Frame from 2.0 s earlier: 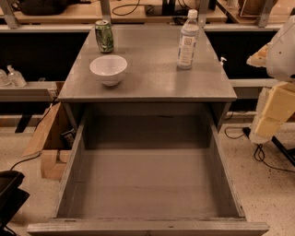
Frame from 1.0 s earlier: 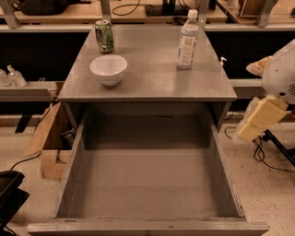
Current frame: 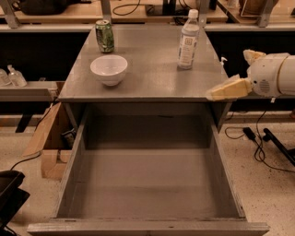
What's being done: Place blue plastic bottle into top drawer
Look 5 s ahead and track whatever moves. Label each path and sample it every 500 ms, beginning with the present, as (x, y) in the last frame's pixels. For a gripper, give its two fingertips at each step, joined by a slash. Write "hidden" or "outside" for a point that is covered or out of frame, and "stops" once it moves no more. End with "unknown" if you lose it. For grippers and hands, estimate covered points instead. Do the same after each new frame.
clear plastic bottle with blue-white label: (188, 41) (188, 41) (188, 41) (188, 41) (188, 41) (187, 41) (184, 41) (180, 42) (179, 42) (181, 32) (174, 38)
robot gripper: (207, 95)/(245, 52) (205, 85)/(245, 46) (202, 74)/(245, 40) (192, 59)/(234, 35) (179, 49)/(218, 35) (170, 45)/(206, 31) (163, 41)/(191, 29) (167, 39)/(179, 31) (167, 38)/(178, 31) (168, 29)/(181, 21) (159, 36)/(175, 26)

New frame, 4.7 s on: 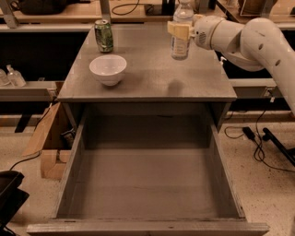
clear plastic bottle with blue-white label: (182, 29) (170, 42) (159, 56) (148, 65) (135, 86) (119, 111) (108, 126) (109, 135) (111, 141) (110, 144) (110, 147)
robot gripper: (168, 26)/(182, 17) (155, 41)/(171, 30) (142, 55)/(160, 42) (131, 65)/(150, 50) (118, 87)/(135, 71) (103, 113)/(117, 96) (93, 129)/(106, 111) (94, 138)/(106, 120) (96, 144)/(108, 126) (96, 146)/(108, 129) (96, 148)/(108, 132)

